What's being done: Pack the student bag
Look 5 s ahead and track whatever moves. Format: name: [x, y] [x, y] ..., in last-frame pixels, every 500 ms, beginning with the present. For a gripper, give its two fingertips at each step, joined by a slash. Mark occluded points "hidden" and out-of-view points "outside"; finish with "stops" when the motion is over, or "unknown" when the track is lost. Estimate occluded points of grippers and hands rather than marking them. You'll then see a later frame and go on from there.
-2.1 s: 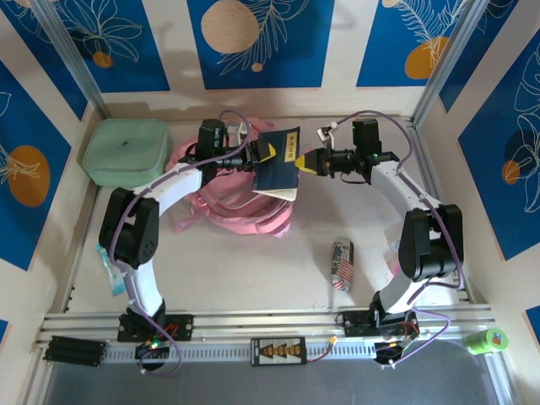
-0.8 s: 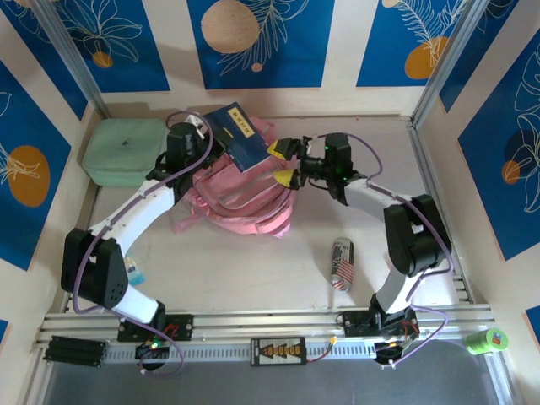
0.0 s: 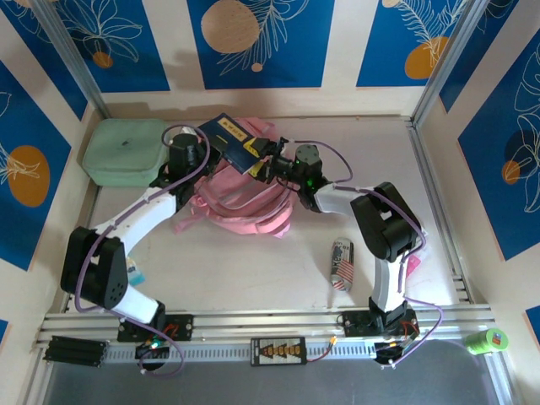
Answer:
dark blue book: [230, 143] [229, 143] [240, 145] [272, 148] [315, 157] [323, 161] [327, 163] [333, 164] [318, 167] [290, 169] [262, 172]
robot's left gripper: [221, 143]/[222, 142] [218, 144]/[219, 142] [214, 153]/[220, 141] [219, 163]/[242, 154] [242, 181]/[267, 194] [243, 187]/[260, 200] [249, 190]/[254, 194] [251, 175]/[251, 175] [247, 147]/[247, 147] [247, 144]/[247, 144] [243, 138]/[243, 138]
robot's right gripper: [246, 145]/[245, 160] [247, 151]/[247, 158] [248, 155]/[248, 157] [291, 155]/[292, 156] [333, 167]/[334, 169] [336, 170]/[337, 171] [338, 171]/[339, 173] [350, 173]/[351, 175] [323, 182]/[324, 183] [277, 168]/[278, 169] [249, 169]/[250, 171]

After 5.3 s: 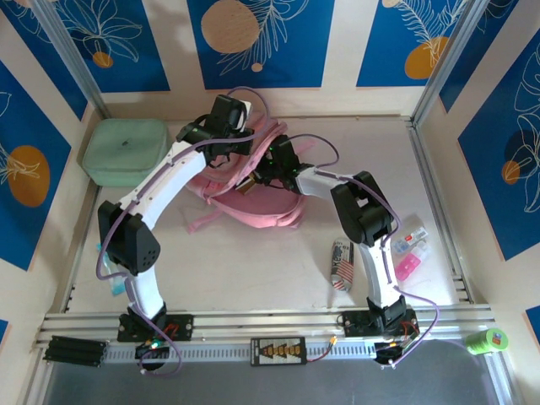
pink backpack: [244, 172] [245, 173] [249, 172] [249, 171] [249, 171] [249, 171] [249, 165] [255, 160] [258, 159] stops
robot's left gripper: [243, 138]/[243, 138] [247, 143]/[247, 143] [263, 155]/[277, 155] [203, 187]/[225, 177] [194, 209]/[203, 197] [201, 204]/[205, 197] [208, 192]/[208, 192] [223, 190]/[223, 190] [228, 188]/[228, 188] stops
robot's right gripper: [241, 162]/[246, 170] [274, 167]/[282, 179] [321, 187]/[331, 201] [302, 182]/[318, 193] [288, 188]/[304, 197] [285, 196]/[299, 204] [287, 192]/[297, 198] [303, 175]/[317, 180] [262, 204]/[272, 203] [243, 205]/[249, 203] [244, 199]/[250, 197]

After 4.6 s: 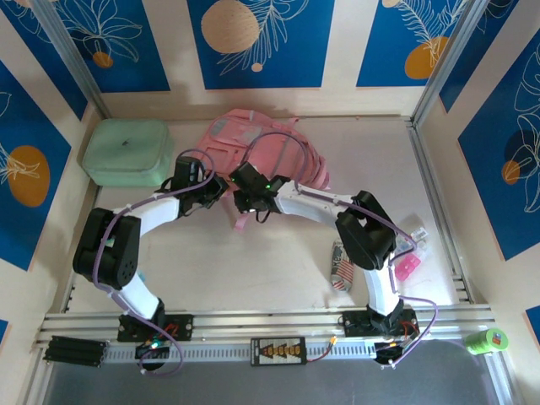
robot's left gripper: [229, 187]/[229, 187] [229, 187]/[229, 187] [229, 188]/[229, 188] [229, 186]/[229, 186] [231, 186]/[231, 186] [232, 185]/[232, 185] [232, 183]/[232, 183] [231, 185]/[231, 185] [231, 184]/[231, 184] [230, 185]/[230, 185] [230, 179]/[234, 176]
robot's right gripper: [243, 201]/[249, 200] [244, 198]/[250, 197] [256, 202]/[258, 201] [266, 209]/[273, 208] [245, 202]/[254, 200] [248, 196]/[253, 195] [252, 193]/[253, 193] [293, 201]/[295, 201] [290, 198]/[295, 197] [307, 197]/[308, 197] [305, 202]/[305, 202]

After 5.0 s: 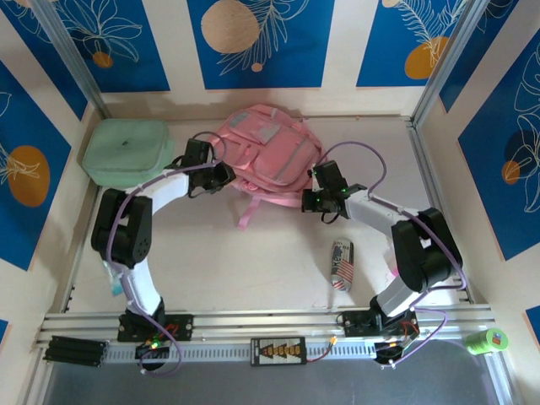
pink backpack: [267, 156] [257, 159] [254, 162] [252, 164] [252, 164] [254, 165] [265, 167] [275, 169] stops
robot's left gripper: [231, 180]/[234, 178] [205, 181]/[222, 171] [213, 204]/[227, 189] [228, 201]/[233, 196] [230, 200]/[231, 199] [230, 199]/[231, 199] [231, 199]/[231, 198] [237, 196]/[238, 195] [202, 181]/[211, 172] [215, 194]/[227, 188] [219, 192]/[230, 190]
robot's right gripper: [306, 202]/[307, 202] [268, 206]/[268, 206] [244, 207]/[244, 207] [242, 213]/[243, 213] [270, 212]/[271, 212] [287, 206]/[288, 206] [293, 205]/[293, 205] [302, 214]/[302, 215] [259, 219]/[260, 219] [246, 215]/[247, 215] [246, 215]/[247, 215]

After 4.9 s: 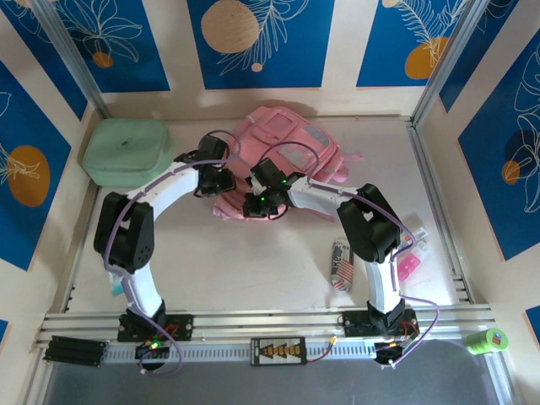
robot's left gripper: [220, 190]/[230, 187] [222, 192]/[225, 191] [223, 192]/[223, 192] [222, 194]/[222, 194] [224, 196]/[224, 196] [223, 206]/[232, 205] [218, 180]/[244, 189] [235, 179]/[250, 200] [245, 175]/[254, 198] [255, 178]/[260, 193] [261, 180]/[262, 181]
robot's right gripper: [246, 215]/[247, 215] [247, 217]/[247, 216] [270, 216]/[271, 216] [304, 207]/[304, 207] [319, 198]/[319, 198] [319, 197]/[330, 201] [318, 178]/[336, 185] [314, 191]/[329, 200] [309, 196]/[323, 205] [307, 198]/[320, 208] [310, 194]/[323, 204]

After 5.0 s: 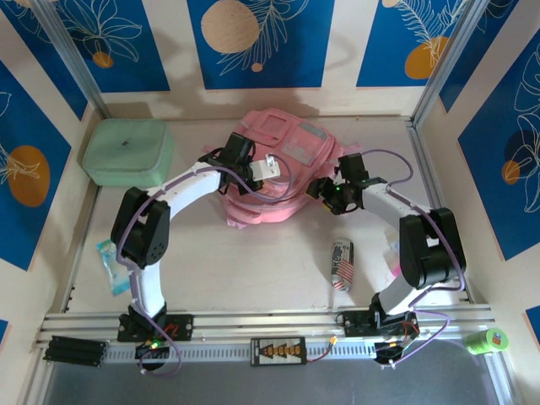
pink backpack: [278, 165] [273, 173] [272, 175] [271, 175] [271, 175] [271, 175] [271, 175] [271, 175] stops
robot's right gripper: [310, 194]/[323, 204] [317, 177]/[330, 187] [314, 160]/[325, 169] [307, 166]/[317, 175] [307, 173]/[313, 179] [303, 180]/[310, 186] [303, 184]/[308, 187] [307, 186]/[312, 189] [307, 187]/[311, 190] [303, 189]/[308, 192] [305, 192]/[306, 192]

